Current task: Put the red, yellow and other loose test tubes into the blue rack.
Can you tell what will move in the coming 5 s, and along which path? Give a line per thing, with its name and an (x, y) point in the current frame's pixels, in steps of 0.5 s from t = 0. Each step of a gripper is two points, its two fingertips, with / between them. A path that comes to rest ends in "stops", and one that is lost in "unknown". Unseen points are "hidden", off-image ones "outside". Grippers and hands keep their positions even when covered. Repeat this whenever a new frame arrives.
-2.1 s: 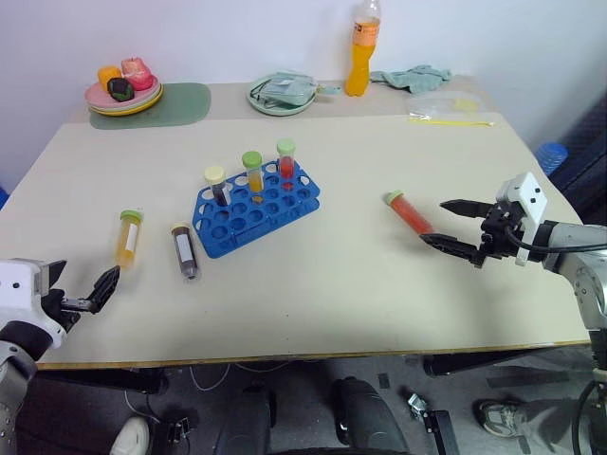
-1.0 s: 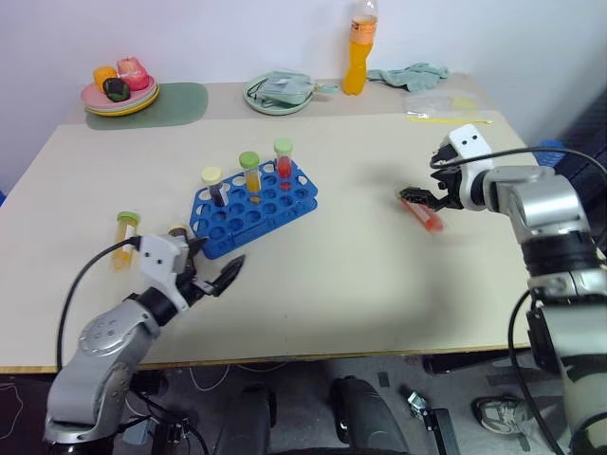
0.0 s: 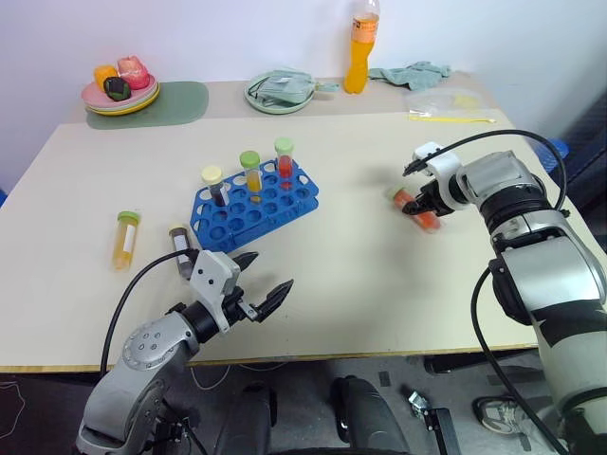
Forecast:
red test tube with green cap: (414, 208) (289, 171) (291, 169) (290, 163) (294, 163) (291, 164) (287, 165) (287, 172) (290, 184) (295, 183) (296, 183)
yellow test tube with green cap: (125, 241) (120, 243) (116, 245) (118, 245) (117, 245) (113, 247) (112, 248) (112, 248) (113, 247) (118, 244) (118, 244)
dark test tube with cream cap: (183, 252) (178, 255) (175, 257) (176, 256) (176, 256) (173, 258) (172, 259) (172, 259) (173, 258) stops
left gripper: (259, 252)/(293, 280) (221, 237)/(259, 253) (212, 237)/(250, 252) (211, 237)/(250, 253) (213, 235)/(252, 250) (214, 235)/(253, 251) (215, 235)/(255, 251) (217, 235)/(256, 251) (198, 234)/(240, 246) (119, 225)/(166, 229) (114, 230)/(130, 238)
right gripper: (402, 210)/(417, 197) (277, 167)/(298, 157) (280, 163)/(300, 160) (280, 156)/(300, 154) (282, 157)/(302, 155) (279, 157)/(298, 155) (277, 159)/(295, 155) (272, 157)/(298, 151) (269, 162)/(306, 145) (289, 213)/(310, 174) (292, 277)/(300, 231)

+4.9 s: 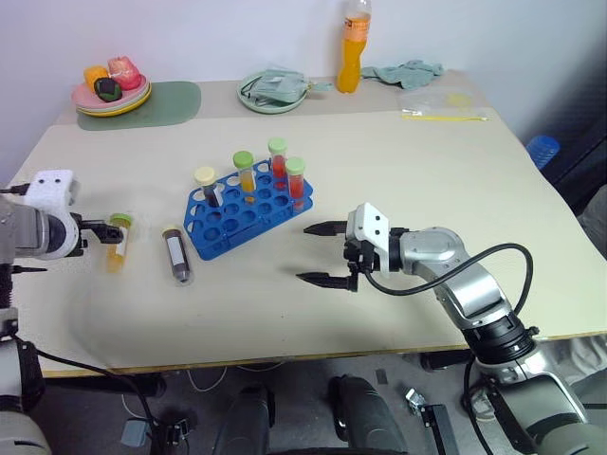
yellow test tube with green cap: (118, 244) (97, 222) (71, 194) (250, 170) (268, 180) (273, 185) (274, 189) (271, 197) stops
left gripper: (108, 228)/(123, 236) (99, 212)/(109, 219) (80, 189)/(83, 195) (236, 157)/(263, 163) (259, 172)/(279, 174) (264, 176)/(283, 180) (263, 175)/(286, 181) (133, 102)/(200, 106) (169, 239)/(183, 234) (155, 223)/(170, 219) (143, 174)/(160, 176)
right gripper: (296, 275)/(303, 230) (291, 281)/(299, 235) (289, 286)/(299, 240) (290, 270)/(304, 230) (302, 265)/(319, 230) (303, 267)/(321, 231) (303, 267)/(322, 231) (304, 271)/(322, 234) (302, 286)/(305, 236) (299, 296)/(303, 245) (296, 295)/(302, 245)

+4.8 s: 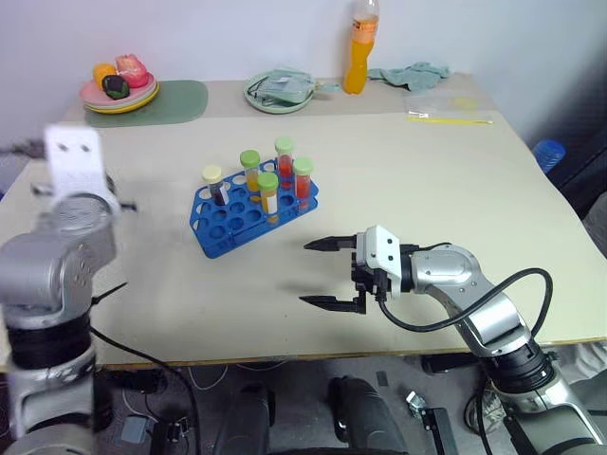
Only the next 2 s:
dark test tube with cream cap: hidden (225, 189) (239, 191) (244, 192) (240, 204)
left gripper: (95, 180)/(110, 179) (215, 166)/(236, 172) (230, 173)/(250, 177) (236, 176)/(256, 179) (220, 177)/(257, 181)

